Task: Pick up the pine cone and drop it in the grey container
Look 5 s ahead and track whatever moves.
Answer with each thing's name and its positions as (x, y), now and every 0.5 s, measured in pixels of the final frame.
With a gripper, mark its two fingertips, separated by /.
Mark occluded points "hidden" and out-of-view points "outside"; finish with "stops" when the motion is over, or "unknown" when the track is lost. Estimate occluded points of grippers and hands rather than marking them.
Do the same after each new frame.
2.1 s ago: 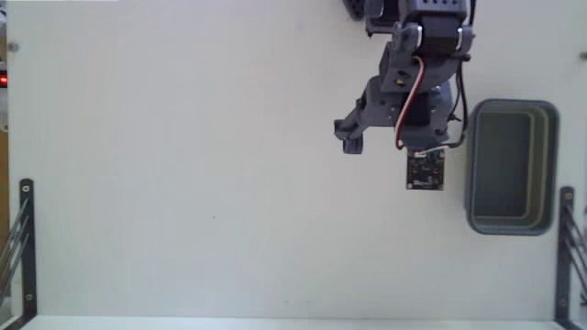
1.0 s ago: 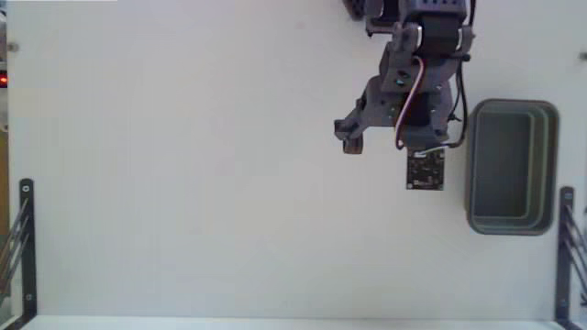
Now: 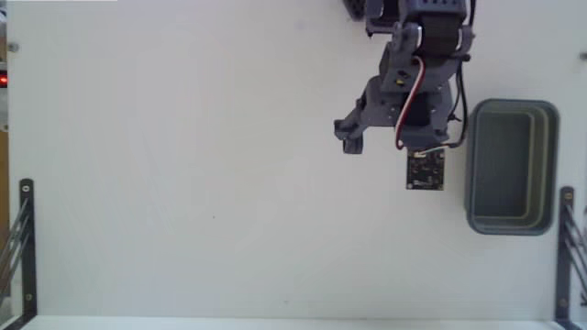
brown pine cone: hidden hidden (230, 189) (239, 191) (245, 192) stops

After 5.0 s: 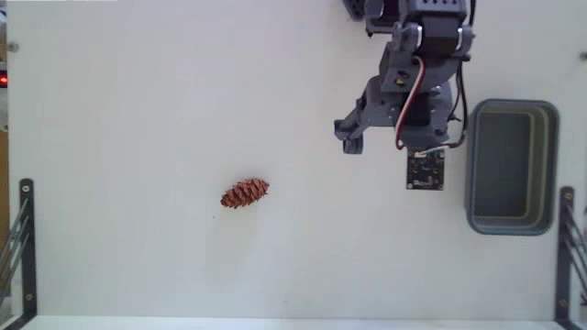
gripper: (399, 138)/(397, 63) (399, 138)/(397, 63) (399, 138)/(397, 63) (399, 138)/(397, 63) (399, 138)/(397, 63) (399, 138)/(397, 63) (399, 138)/(397, 63) (368, 134)/(383, 62) (332, 122)/(365, 58) (313, 112)/(356, 54) (313, 112)/(356, 54)

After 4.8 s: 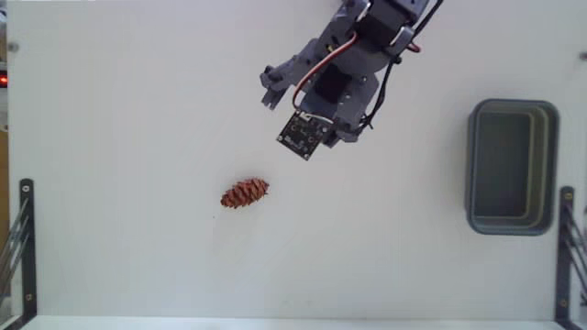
gripper: (313, 112)/(356, 54) (308, 119)/(351, 60) (295, 139)/(339, 78) (283, 157)/(327, 96) (271, 176)/(315, 115) (260, 193)/(304, 132) (250, 208)/(294, 147) stops

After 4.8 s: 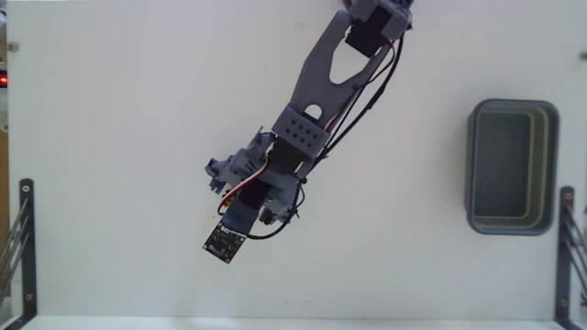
gripper: (250, 208)/(292, 149) (250, 208)/(292, 149) (250, 208)/(292, 149) (250, 207)/(292, 148) (250, 207)/(292, 148) (250, 207)/(291, 150) (250, 207)/(289, 153) (250, 207)/(286, 156) (250, 207)/(284, 159) (250, 207)/(282, 162) (249, 208)/(280, 166)

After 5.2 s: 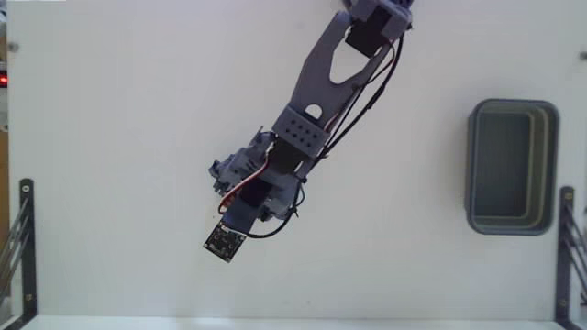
gripper: (249, 208)/(279, 167) (249, 208)/(276, 171) (249, 208)/(274, 174) (249, 208)/(271, 177) (249, 209)/(269, 180) (249, 209)/(266, 184) (248, 209)/(264, 187) (248, 209)/(262, 190) stops

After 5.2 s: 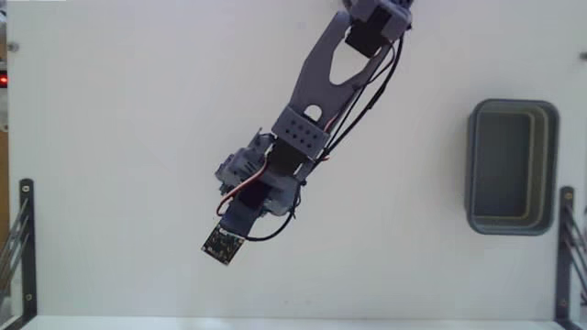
brown pine cone: (246, 195) (242, 201) (241, 203) (241, 205) (254, 211) (309, 230) (393, 239) (455, 218) (507, 197) (530, 184) (535, 182)
gripper: (249, 209)/(261, 192) (246, 214)/(260, 196) (245, 218)/(259, 199) (245, 218)/(259, 199) (252, 222)/(265, 202) (309, 239)/(317, 217) (388, 245)/(389, 222) (461, 229)/(454, 205) (512, 195)/(500, 174) (538, 183)/(522, 163) (542, 180)/(492, 116)

